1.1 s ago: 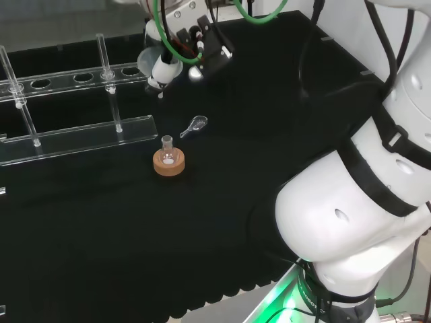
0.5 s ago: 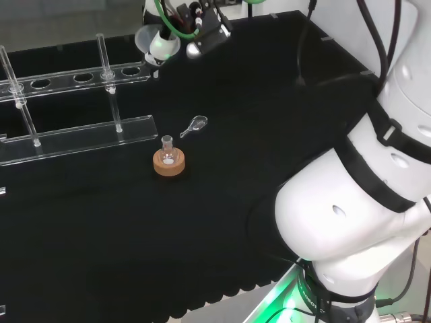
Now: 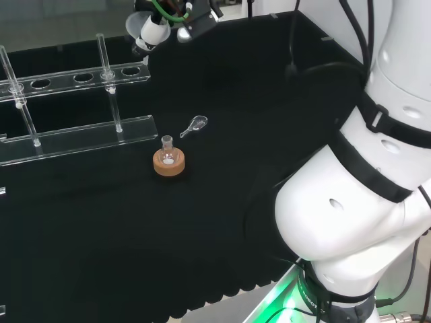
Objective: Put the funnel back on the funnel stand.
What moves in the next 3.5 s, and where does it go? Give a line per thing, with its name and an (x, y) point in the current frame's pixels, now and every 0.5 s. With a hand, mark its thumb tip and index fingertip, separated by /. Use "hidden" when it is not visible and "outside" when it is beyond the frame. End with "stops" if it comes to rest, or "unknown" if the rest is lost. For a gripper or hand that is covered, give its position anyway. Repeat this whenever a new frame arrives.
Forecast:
translucent plastic funnel: (143, 32) (139, 33) (134, 34) (133, 36) (134, 40) (133, 47) (131, 55) (129, 63)
robot hand: (137, 52)/(139, 22) (133, 52)/(135, 22) (129, 52)/(130, 22) (128, 53)/(128, 23) (130, 55)/(129, 25) (128, 60)/(127, 30) (126, 66)/(123, 34) (123, 72)/(120, 39)

